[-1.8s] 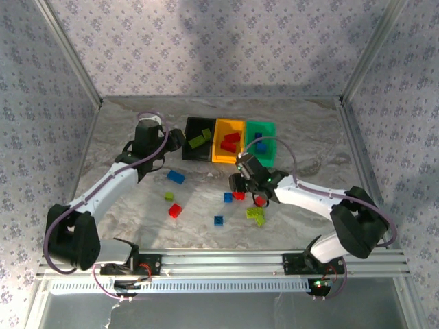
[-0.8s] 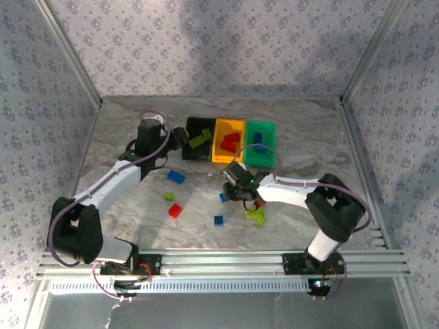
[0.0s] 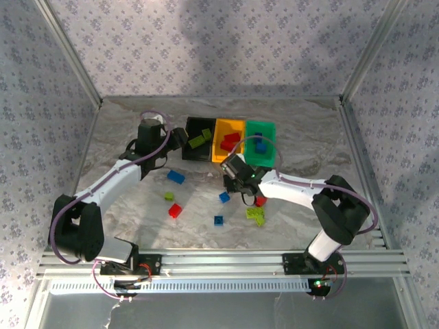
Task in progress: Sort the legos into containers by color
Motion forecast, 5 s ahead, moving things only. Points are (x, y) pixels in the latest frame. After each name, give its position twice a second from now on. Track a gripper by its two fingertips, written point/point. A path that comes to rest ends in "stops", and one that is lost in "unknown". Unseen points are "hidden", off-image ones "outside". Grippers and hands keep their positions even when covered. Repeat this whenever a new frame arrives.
robot's left gripper: (176, 138)/(184, 133) (172, 135)/(180, 131) (166, 137)/(175, 133) (166, 138)/(174, 134) (170, 142)/(179, 138) (195, 152)/(204, 150) (219, 172)/(228, 176) (226, 195)/(233, 204) (218, 190)/(225, 200) (215, 184)/(222, 194) (217, 188)/(223, 196)
robot's right gripper: (229, 182)/(234, 181) (226, 144)/(230, 144) (224, 140)/(229, 140) (221, 142)/(230, 142) (235, 150)/(245, 148) (250, 168)/(260, 166) (267, 165)/(277, 165) stops

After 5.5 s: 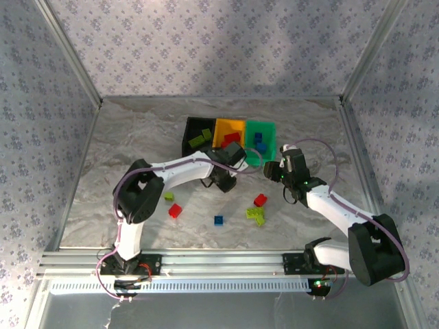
robot's left gripper: (224, 182)/(228, 186) (245, 153)/(250, 156) (256, 140)/(261, 142) (252, 140)/(262, 144) (244, 137)/(255, 141) (227, 141)/(238, 144) (212, 138)/(223, 138) (207, 137)/(217, 136) (201, 136)/(211, 134) (196, 138)/(207, 136) (185, 137)/(195, 135)
robot's right gripper: (268, 166)/(279, 167) (267, 166)/(278, 167) (269, 166)/(281, 168) (270, 165)/(282, 168) (270, 166)/(281, 169) (265, 168)/(277, 170) (249, 191)/(262, 190) (255, 215)/(268, 213) (255, 219)/(266, 219) (252, 217)/(258, 217) (224, 193)/(230, 191)

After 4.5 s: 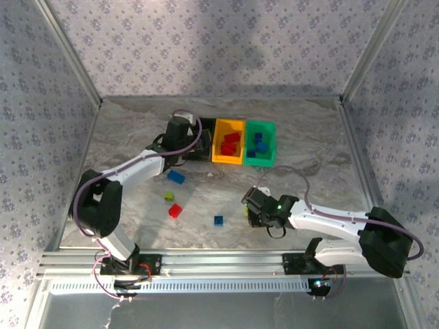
robot's left gripper: (197, 138)/(207, 136) (185, 137)/(195, 135) (166, 136)/(176, 133) (158, 138)/(168, 134) (161, 139)/(171, 136) (165, 141)/(175, 138) (172, 142)/(181, 139) stops
robot's right gripper: (253, 218)/(259, 217) (225, 193)/(230, 192) (199, 163)/(204, 162) (197, 135)/(209, 133) (204, 146)/(216, 143) (224, 175)/(236, 170) (243, 203)/(257, 198) (247, 211)/(263, 210) (231, 205)/(250, 203) (219, 205)/(238, 201) (213, 207)/(233, 202)

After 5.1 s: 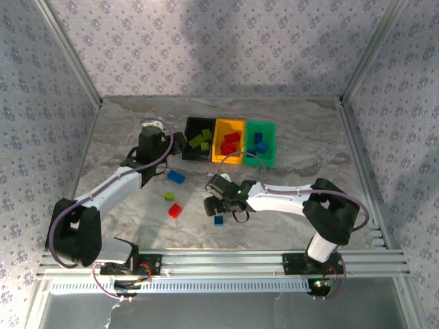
robot's left gripper: (173, 140)/(182, 137) (173, 140)/(182, 137) (172, 140)/(181, 136) (164, 137)/(173, 133) (160, 138)/(169, 134) (160, 146)/(170, 143) (159, 180)/(169, 177) (161, 197)/(171, 194) (166, 196)/(176, 194) (169, 195)/(176, 194) (170, 181)/(176, 181)
robot's right gripper: (211, 207)/(231, 201) (215, 207)/(228, 203) (205, 182)/(218, 178) (195, 141)/(208, 137) (191, 136)/(207, 131) (207, 154)/(224, 147) (226, 179)/(242, 171) (228, 175)/(244, 168) stops

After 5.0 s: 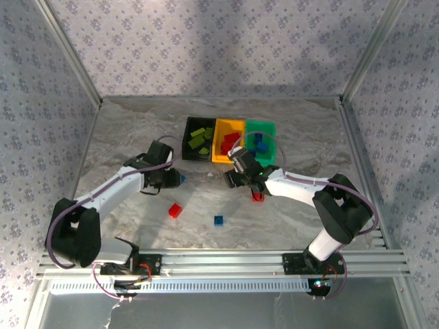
robot's left gripper: (170, 182)/(176, 181) (187, 145)/(193, 145) (194, 131)/(201, 132) (189, 137)/(202, 138) (186, 156)/(199, 158) (178, 164)/(190, 165) (178, 166)/(190, 168) stops
robot's right gripper: (229, 176)/(246, 168) (231, 175)/(248, 168) (232, 175)/(249, 168) (231, 174)/(248, 168) (233, 173)/(250, 167) (244, 179)/(262, 175) (255, 194)/(273, 194) (249, 199)/(263, 198) (246, 196)/(259, 195) (245, 195)/(255, 194) (237, 185)/(248, 184)

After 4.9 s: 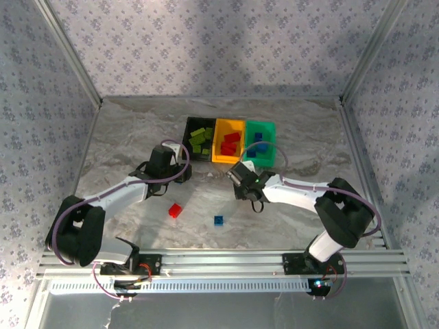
robot's left gripper: (177, 168)/(188, 169) (176, 170)/(188, 170) (176, 170)/(187, 170) (176, 170)/(187, 171) (170, 167)/(182, 166) (164, 168)/(175, 166) (159, 171)/(169, 167) stops
robot's right gripper: (240, 190)/(251, 188) (225, 149)/(236, 147) (217, 129)/(229, 128) (218, 138)/(230, 135) (200, 170)/(212, 163) (180, 194)/(192, 186) (171, 212)/(185, 202) (170, 215)/(183, 206) (176, 211)/(185, 205) (198, 178)/(207, 174) (217, 139)/(227, 138)

